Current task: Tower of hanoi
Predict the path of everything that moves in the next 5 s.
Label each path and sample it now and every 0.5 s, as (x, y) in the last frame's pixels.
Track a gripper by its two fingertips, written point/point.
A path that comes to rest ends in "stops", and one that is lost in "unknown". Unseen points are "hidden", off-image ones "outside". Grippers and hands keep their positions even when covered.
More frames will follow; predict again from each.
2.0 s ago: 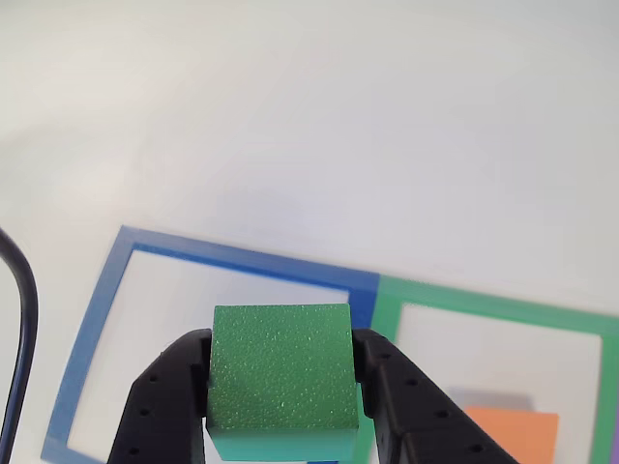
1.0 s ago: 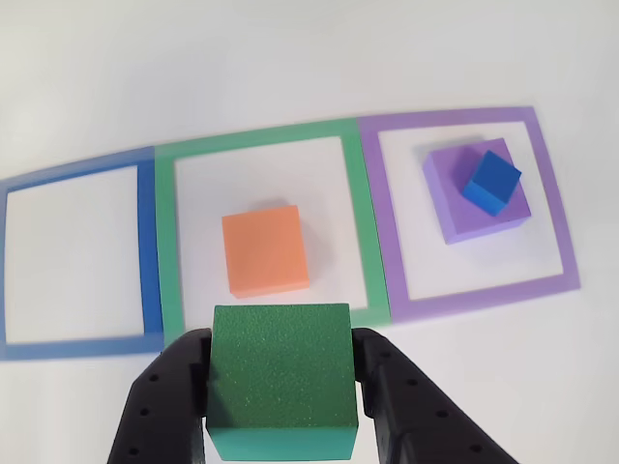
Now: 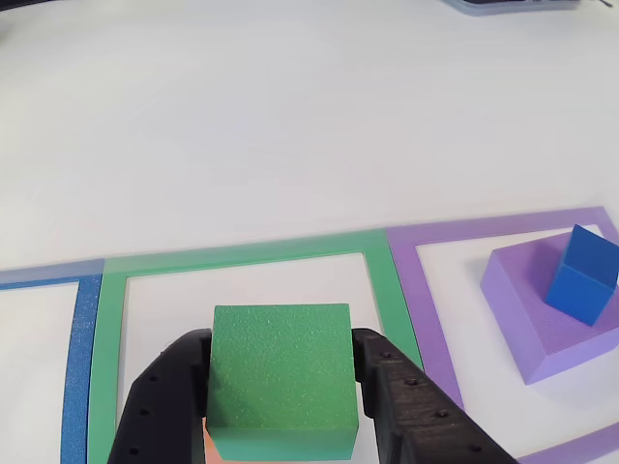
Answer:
green cube: (282, 382) (282, 382) (282, 382) (282, 383) (281, 384) hidden (143, 390) (81, 398) hidden hidden hidden
small blue cube: (585, 276) (611, 311) (616, 309) (617, 290) (592, 328) (509, 374) (369, 264) (311, 261) (281, 346) (275, 325) (276, 366)
large purple block: (564, 304) (591, 336) (601, 329) (602, 306) (573, 340) (488, 380) (360, 266) (306, 269) (277, 362) (277, 347) (278, 383)
black two-finger gripper: (209, 332)/(353, 331) (209, 332)/(353, 331) (209, 332)/(353, 331) (183, 333)/(353, 331) (140, 335)/(352, 331) (166, 336)/(351, 331) (289, 334)/(351, 331) (198, 333)/(351, 331) (107, 341)/(351, 331) (103, 340)/(351, 331) (141, 335)/(351, 331)

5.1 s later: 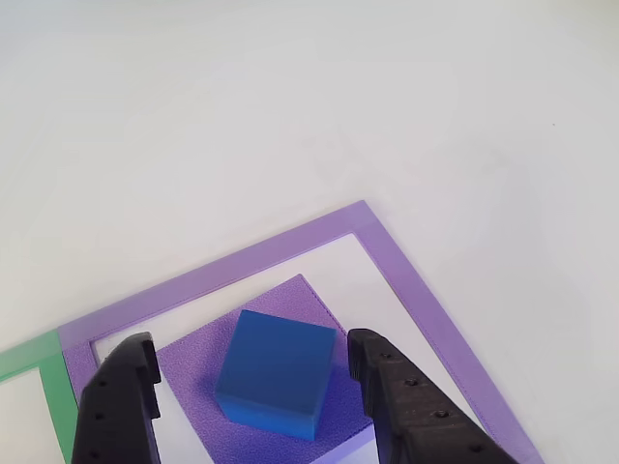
green cube: hidden hidden hidden (167, 395) (229, 344) (251, 401) (276, 413) (289, 409) (258, 411) (178, 421) hidden
small blue cube: (277, 374) (300, 376) (301, 376) (303, 376) (303, 376) (303, 376) (303, 376) (297, 367) (257, 372) (170, 404) hidden
large purple block: (279, 390) (279, 390) (338, 350) (401, 280) (466, 252) (521, 309) (567, 328) (588, 323) (542, 316) (414, 311) (315, 314)
black two-finger gripper: (149, 334)/(351, 331) (248, 332)/(352, 331) (249, 332)/(353, 331) (250, 332)/(353, 331) (250, 332)/(353, 331) (250, 332)/(353, 331) (250, 332)/(353, 331) (233, 331)/(352, 331) (234, 331)/(351, 331) (279, 334)/(351, 331) (223, 343)/(351, 331)

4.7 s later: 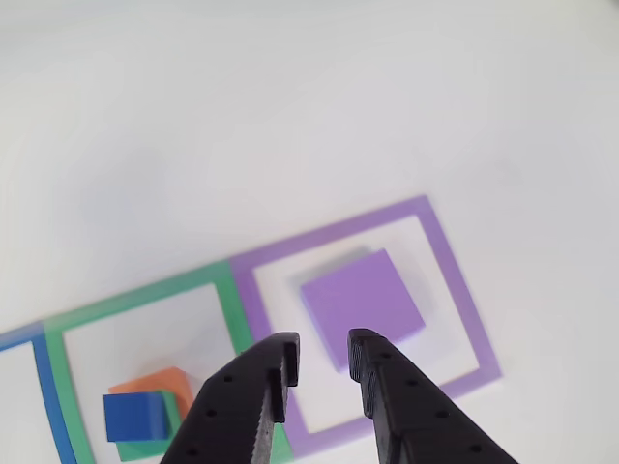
large purple block: (363, 309) (283, 317) (203, 324) (160, 330) (145, 368) (164, 394) (184, 380) (191, 357) (196, 348) (199, 349) (223, 347)
black two-finger gripper: (297, 334)/(351, 331) (174, 349)/(351, 331) (52, 364)/(351, 331) (1, 379)/(351, 331) (0, 386)/(351, 331) (0, 386)/(351, 331) (0, 385)/(351, 331) (0, 383)/(351, 331) (6, 375)/(351, 331) (17, 363)/(351, 331) (85, 344)/(352, 331)

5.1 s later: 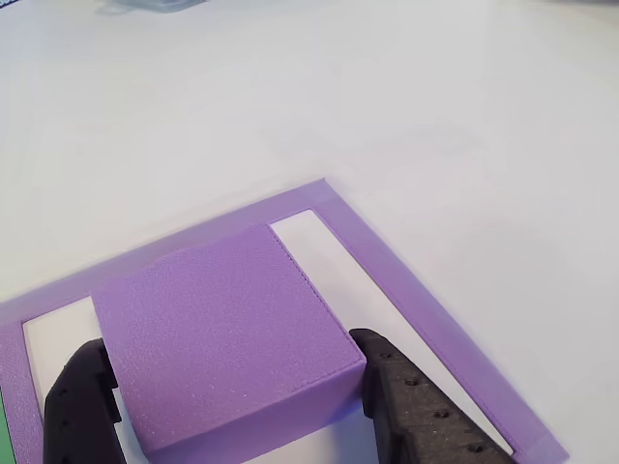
green cube: hidden hidden hidden hidden hidden hidden hidden (576, 437) (612, 420) hidden hidden
large purple block: (228, 346) (244, 326) (244, 323) (244, 323) (244, 323) (244, 323) (244, 323) (244, 323) (244, 323) (244, 323) (236, 326)
black two-finger gripper: (102, 340)/(352, 331) (129, 336)/(359, 331) (129, 336)/(359, 331) (129, 336)/(359, 331) (129, 336)/(359, 331) (129, 336)/(359, 331) (129, 336)/(359, 331) (129, 336)/(359, 331) (129, 336)/(359, 331) (129, 336)/(359, 331) (106, 340)/(356, 331)

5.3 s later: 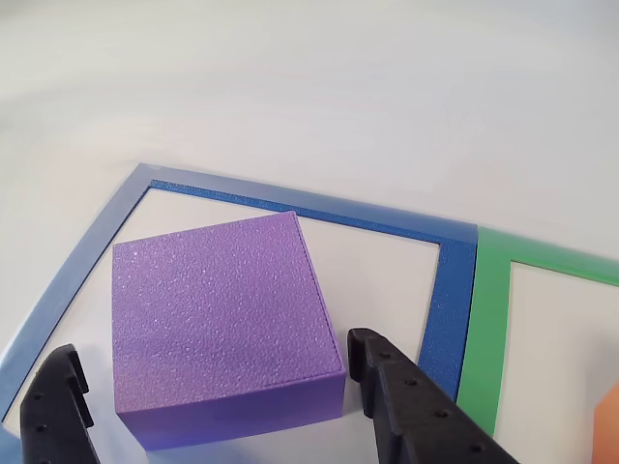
green cube: hidden hidden (402, 367) (322, 389) (221, 416) (219, 421) (223, 407) (254, 433) (263, 432) (272, 423) (280, 415)
small blue cube: hidden hidden (420, 356) (329, 370) (215, 389) (211, 386) (216, 358) (251, 389) (260, 385) (281, 376) (303, 366)
large purple block: (225, 332) (261, 458) (200, 338) (108, 353) (8, 401) (4, 411) (3, 396) (4, 406) (5, 399) (5, 392) (6, 385)
black two-finger gripper: (72, 346)/(351, 331) (133, 335)/(351, 331) (266, 334)/(351, 331) (223, 334)/(351, 331) (136, 335)/(351, 331) (94, 342)/(351, 331) (94, 342)/(351, 331) (96, 342)/(351, 331) (171, 333)/(351, 331) (210, 332)/(353, 331) (249, 332)/(354, 331)

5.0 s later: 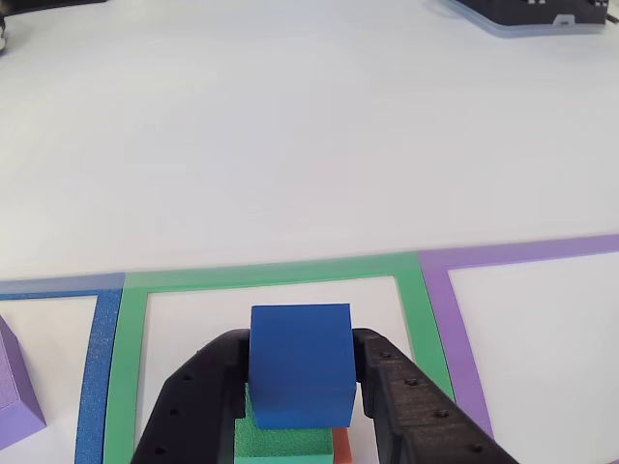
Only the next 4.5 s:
green cube: (280, 415) (337, 367) (393, 320) (471, 367) (550, 414) (616, 457) hidden hidden hidden (368, 325)
small blue cube: (303, 366) (303, 366) (303, 366) (303, 366) (303, 366) (303, 366) (303, 366) (294, 376) hidden (152, 281)
large purple block: (6, 385) (95, 328) (185, 272) (218, 306) (251, 341) (285, 369) (309, 401) (287, 391) (276, 442) (204, 356)
black two-finger gripper: (249, 332)/(354, 331) (249, 332)/(354, 331) (249, 332)/(354, 331) (249, 332)/(354, 331) (249, 332)/(354, 331) (249, 332)/(354, 331) (249, 332)/(354, 331) (187, 332)/(351, 331) (217, 331)/(351, 331) (277, 333)/(351, 331)

